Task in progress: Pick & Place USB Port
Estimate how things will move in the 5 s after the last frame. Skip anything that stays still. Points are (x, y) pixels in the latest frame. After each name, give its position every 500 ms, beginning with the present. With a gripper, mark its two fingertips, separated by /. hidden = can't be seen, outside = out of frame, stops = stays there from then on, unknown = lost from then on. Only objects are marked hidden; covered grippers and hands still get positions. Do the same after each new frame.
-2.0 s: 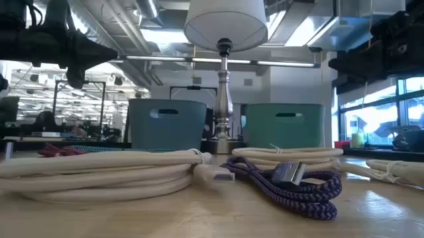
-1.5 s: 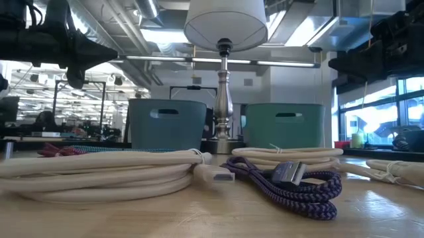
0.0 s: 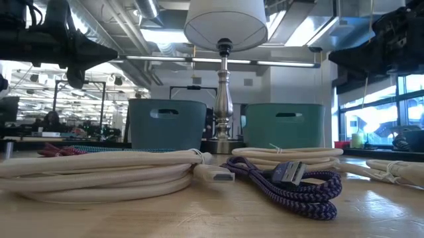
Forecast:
coiled white cable: (399, 173) (399, 173) (399, 173) (399, 173) (399, 173) (399, 173) (399, 173) (400, 173) (403, 159) (337, 45) (306, 58)
coiled white cable: (287, 161) (287, 161) (287, 161) (287, 161) (287, 161) (287, 161) (287, 161) (287, 161) (252, 158) stops
robot's left gripper: (117, 57)/(117, 56) (113, 35)/(113, 34) outside outside outside (68, 20)/(68, 20) (81, 51)/(81, 51) (89, 50)/(88, 50) (90, 49)/(90, 49) (95, 49)/(95, 49) (96, 49)/(96, 49)
robot's right gripper: (330, 56)/(328, 57) (331, 31)/(330, 34) outside outside outside outside (423, 146)/(417, 146) (407, 174)/(401, 168) outside (345, 42)/(347, 41) (317, 48)/(319, 47)

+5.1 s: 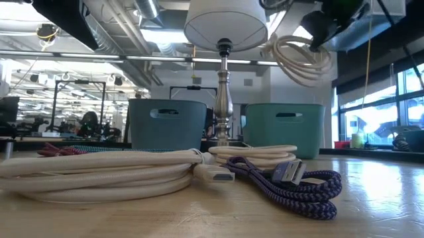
coiled white cable: (300, 60) (290, 89) (284, 116) hidden hidden hidden hidden hidden hidden hidden hidden
robot's right gripper: (312, 48)/(314, 47) (290, 72)/(291, 71) (288, 105)/(289, 105) (284, 125)/(285, 125) (286, 134)/(286, 133) (279, 132)/(285, 126) (290, 95)/(294, 92) (323, 15)/(315, 33) (300, 113)/(292, 119) (267, 133)/(258, 129) (270, 166)/(263, 161)

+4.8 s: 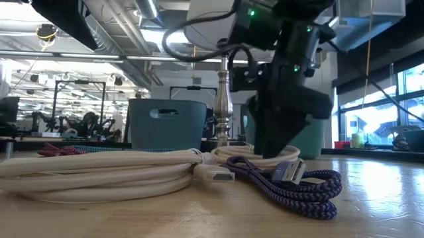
coiled white cable: (255, 158) (258, 157) (258, 158) (259, 158) (260, 158) (260, 158) (260, 158) (259, 158) (264, 149) (289, 105) (310, 60)
robot's right gripper: (268, 159)/(260, 154) (267, 152)/(259, 150) (274, 152)/(274, 152) (272, 151)/(269, 151) (274, 147)/(264, 143) (287, 108)/(276, 112) (288, 141)/(277, 140) (278, 163)/(270, 159) (269, 161)/(269, 161) (282, 103)/(281, 103) (315, 44)/(314, 43)

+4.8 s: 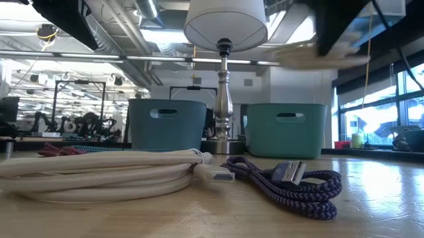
coiled white cable: (317, 54) (299, 70) (281, 86) (273, 106) hidden hidden hidden hidden hidden hidden hidden
robot's left gripper: (96, 49)/(96, 49) (96, 49)/(96, 49) (96, 49)/(96, 49) (98, 49)/(98, 49) (101, 47)/(101, 47) (101, 48)/(101, 48) (99, 48)/(99, 48) (96, 50)/(96, 50) (96, 50)/(96, 50) (94, 51)/(94, 51) (82, 54)/(82, 54)
robot's right gripper: (320, 56)/(319, 56) (300, 59)/(300, 58) (268, 80)/(268, 80) (267, 102)/(267, 102) (281, 133)/(281, 133) (278, 134)/(278, 134) (277, 134)/(278, 132) (275, 117)/(276, 115) (282, 118)/(283, 118) (275, 97)/(275, 97) (308, 22)/(308, 23)

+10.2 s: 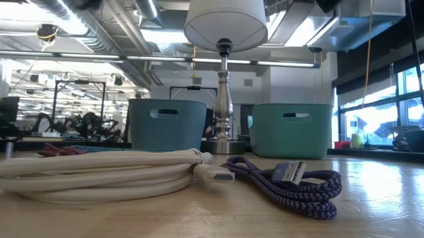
coiled black cable: (87, 3) hidden hidden hidden (200, 1) (226, 1) (288, 16) (317, 40) (293, 59) (290, 91) (288, 110)
robot's left gripper: outside outside outside outside outside outside outside outside outside outside (182, 4)/(181, 2)
robot's right gripper: outside outside outside outside outside outside outside (312, 49)/(312, 49) (284, 61)/(284, 61) (280, 101)/(280, 101) (279, 116)/(279, 116)

